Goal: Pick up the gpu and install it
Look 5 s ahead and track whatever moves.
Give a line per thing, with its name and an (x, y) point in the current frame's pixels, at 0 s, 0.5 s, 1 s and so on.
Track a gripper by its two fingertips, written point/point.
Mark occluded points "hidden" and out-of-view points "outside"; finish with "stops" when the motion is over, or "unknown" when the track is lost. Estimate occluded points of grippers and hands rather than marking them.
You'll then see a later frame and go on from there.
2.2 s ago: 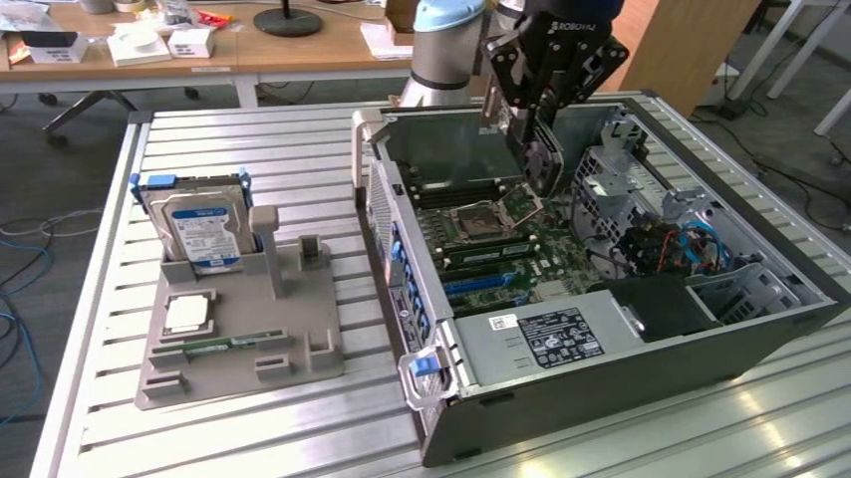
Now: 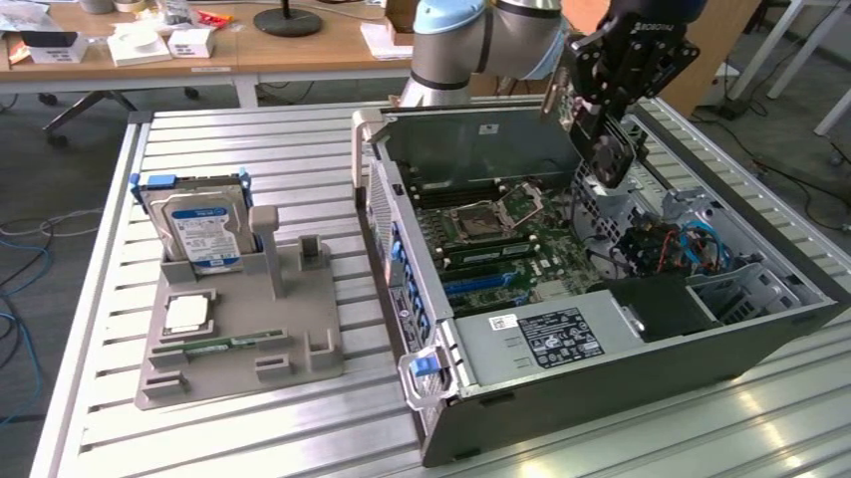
graphics card with black cooler: (592, 127) (601, 124) (610, 122) stops
gripper: (603, 131)/(589, 132) (613, 130)/(600, 131) (623, 130)/(610, 131) (630, 129)/(617, 130) stops

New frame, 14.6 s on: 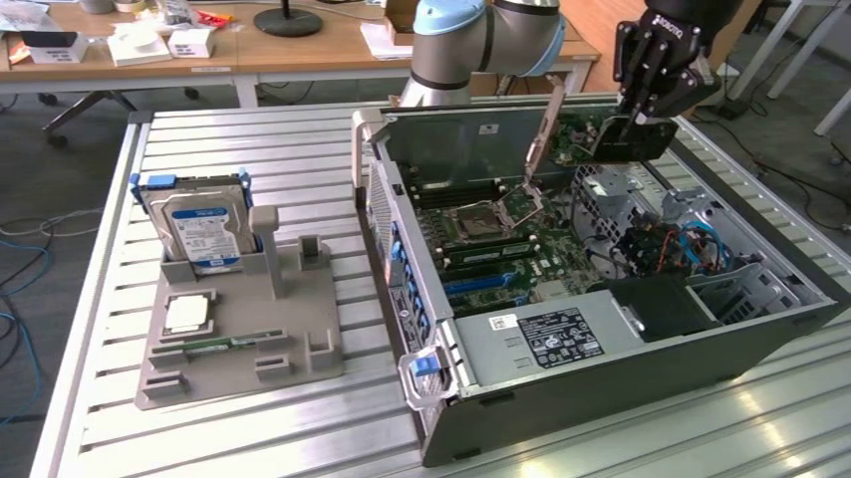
graphics card with black cooler: (598, 134) (598, 135) (596, 136) (594, 137) (592, 139) (589, 140) (586, 143) (583, 146) (581, 151) stops
gripper: (619, 131)/(627, 140) (619, 132)/(627, 141) (618, 133)/(626, 142) (618, 133)/(626, 142) (615, 134)/(623, 142) (609, 135)/(616, 144) (607, 136)/(615, 145) (605, 138)/(613, 147) (602, 143)/(610, 153) stops

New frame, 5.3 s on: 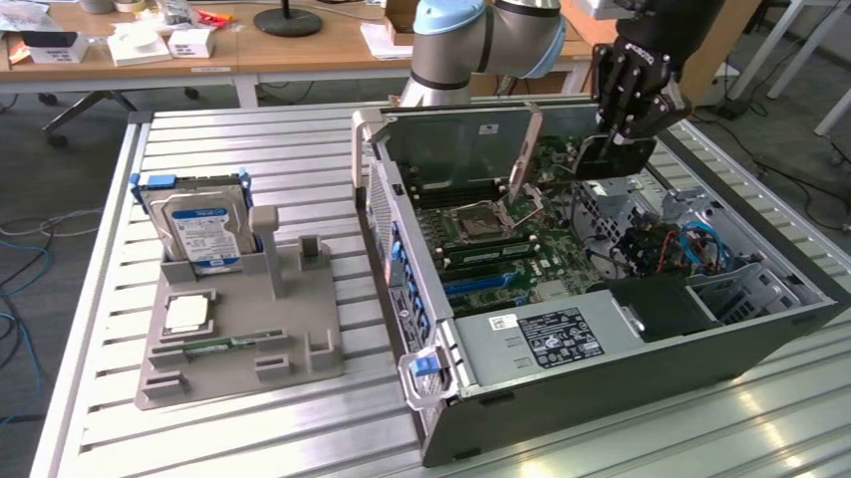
graphics card with black cooler: (577, 157) (575, 161) (572, 166) (568, 169) (563, 171) (557, 173) (553, 174) stops
gripper: (599, 149)/(607, 159) (597, 156)/(604, 165) (594, 162)/(601, 171) (593, 163)/(600, 172) (586, 164)/(593, 173) (579, 166)/(586, 175) (573, 167)/(579, 176) (568, 167)/(575, 177) (568, 168)/(575, 177) (570, 171)/(577, 180) (572, 173)/(579, 183)

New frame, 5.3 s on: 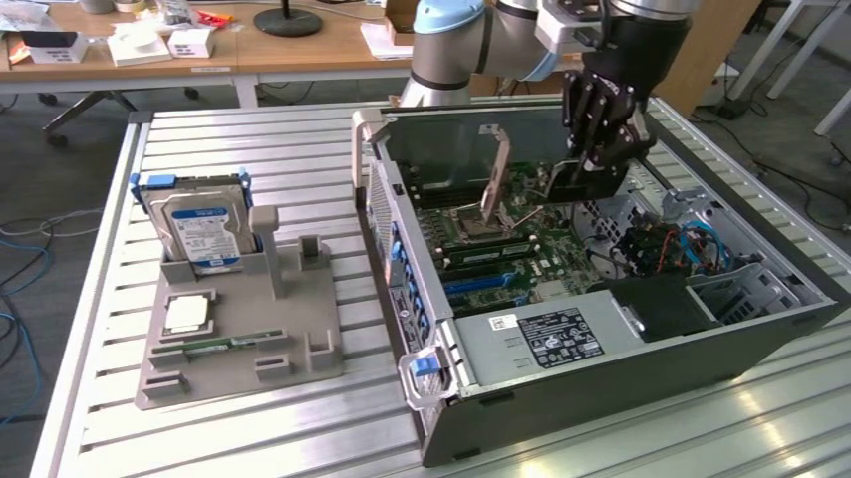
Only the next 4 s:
graphics card with black cooler: (552, 181) (549, 186) (546, 191) (544, 194) (543, 195) (540, 195) (537, 196) stops
gripper: (572, 174)/(579, 184) (570, 179)/(576, 189) (567, 185)/(574, 194) (566, 189)/(572, 198) (566, 189)/(572, 199) (563, 190)/(569, 200) (557, 191)/(564, 201) stops

